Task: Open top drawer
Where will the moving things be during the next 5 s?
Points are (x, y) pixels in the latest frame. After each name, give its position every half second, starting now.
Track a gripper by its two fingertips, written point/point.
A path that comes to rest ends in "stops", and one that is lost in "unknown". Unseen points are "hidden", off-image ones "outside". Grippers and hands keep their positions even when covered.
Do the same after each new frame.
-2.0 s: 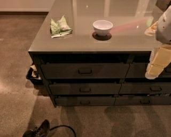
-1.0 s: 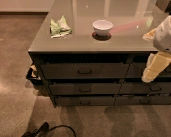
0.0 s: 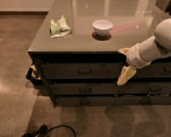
robot gripper: (119, 51)/(119, 84) (112, 55)/(113, 86) (111, 56)/(112, 86) (107, 59)/(108, 89) (103, 62)/(104, 91) (101, 62)/(101, 90) (99, 61)/(98, 88) (99, 60)/(96, 86) (100, 60)/(97, 86) (101, 61)/(97, 84) (101, 61)/(96, 79)

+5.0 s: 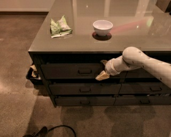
robot gripper: (101, 61)/(96, 79) (101, 62)/(98, 72) (100, 62)/(99, 70) (100, 64)/(99, 70) (99, 66)/(98, 70) (98, 67)/(98, 69) (99, 70)/(99, 72) (102, 75)/(102, 81) (106, 71)/(105, 91) (108, 65)/(106, 94) (105, 62)/(104, 91)

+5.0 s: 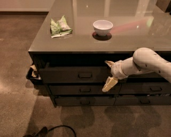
dark gray drawer with metal handle: (85, 74) (85, 74) (85, 74) (85, 75) (85, 75) (85, 76) (85, 77) stops
robot gripper: (105, 62)/(104, 91) (103, 61)/(101, 88) (102, 62)/(100, 85) (101, 65)/(99, 83) (100, 67)/(98, 81) (100, 70)/(98, 81) (100, 72)/(99, 81) (100, 73)/(99, 82) (100, 73)/(100, 82) (101, 71)/(100, 84) (104, 65)/(103, 91)

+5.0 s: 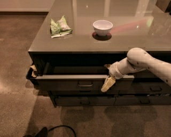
dark gray drawer with metal handle: (85, 78) (85, 78) (85, 78) (85, 80) (85, 82) (85, 83) (85, 84) (85, 85) (85, 86) (85, 87) (85, 89)
robot gripper: (104, 65)/(103, 91) (106, 68)/(104, 95) (108, 71)/(106, 99) (107, 77)/(106, 96) (106, 82)/(106, 91) (107, 85)/(107, 94) (107, 86)/(107, 96) (110, 86)/(109, 100) (113, 85)/(112, 106) (115, 89)/(112, 106) (116, 95)/(114, 107)

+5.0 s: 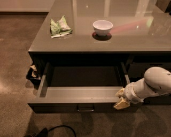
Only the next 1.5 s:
robot gripper: (116, 95)/(114, 107) (116, 96)/(115, 109) (116, 98)/(115, 110) (117, 99)/(115, 111)

